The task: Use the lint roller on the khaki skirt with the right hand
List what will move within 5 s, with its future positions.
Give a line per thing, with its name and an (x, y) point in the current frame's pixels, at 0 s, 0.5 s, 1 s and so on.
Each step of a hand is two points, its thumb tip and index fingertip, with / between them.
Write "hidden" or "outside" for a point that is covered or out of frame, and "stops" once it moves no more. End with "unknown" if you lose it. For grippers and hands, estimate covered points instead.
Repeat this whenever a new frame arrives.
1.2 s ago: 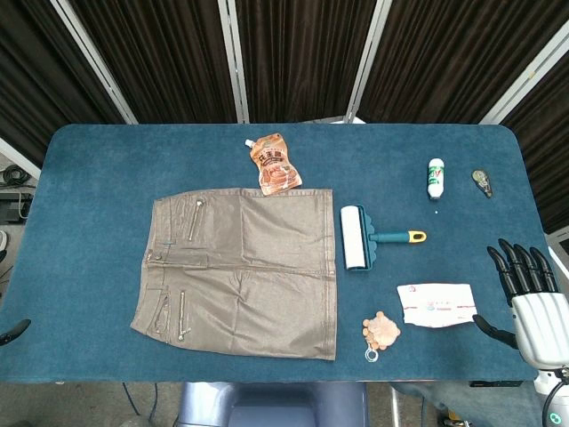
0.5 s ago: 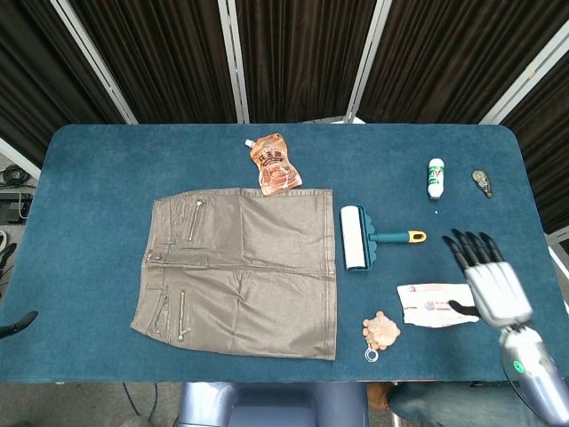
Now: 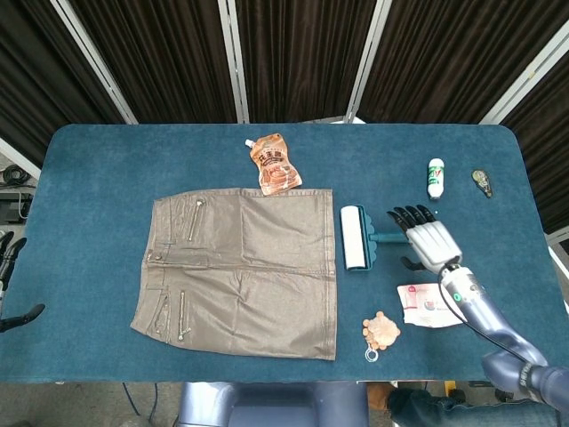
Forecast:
teal lint roller: (373, 238) (373, 238) (373, 238) (372, 236) (354, 237) (301, 263) (273, 289) (300, 277) (330, 260) (298, 283) (250, 317)
left robot hand: (44, 305)/(26, 238) (38, 302)/(17, 236) (36, 301)/(15, 235) (37, 301)/(16, 235) (39, 302)/(18, 236) (37, 303)/(16, 235) (32, 302)/(8, 234) stops
right robot hand: (402, 258)/(388, 212) (393, 252)/(376, 217) (394, 249)/(378, 223) (396, 245)/(383, 225) (383, 241)/(370, 225) (331, 256)/(315, 244) (299, 261)/(282, 267) (327, 237)/(308, 258) (360, 222)/(338, 242) (325, 241)/(304, 263) (271, 269)/(252, 294)

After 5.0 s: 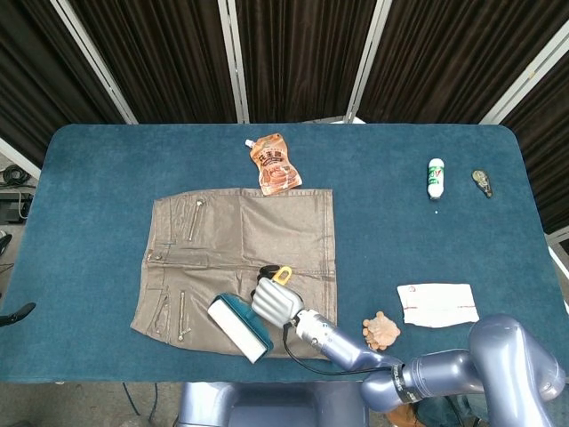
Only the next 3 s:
teal lint roller: (250, 317) (303, 281) (318, 279) (291, 300) (293, 299) (352, 264) (387, 248)
left robot hand: (35, 304)/(11, 235) (36, 305)/(14, 236) (41, 305)/(20, 236) (40, 305)/(18, 235) (40, 305)/(18, 236) (44, 305)/(25, 237) (47, 306)/(29, 238)
right robot hand: (271, 269)/(252, 294) (327, 238)/(308, 261) (344, 237)/(324, 259) (315, 255)/(296, 278) (318, 254)/(299, 277) (382, 226)/(359, 245) (421, 215)/(396, 230)

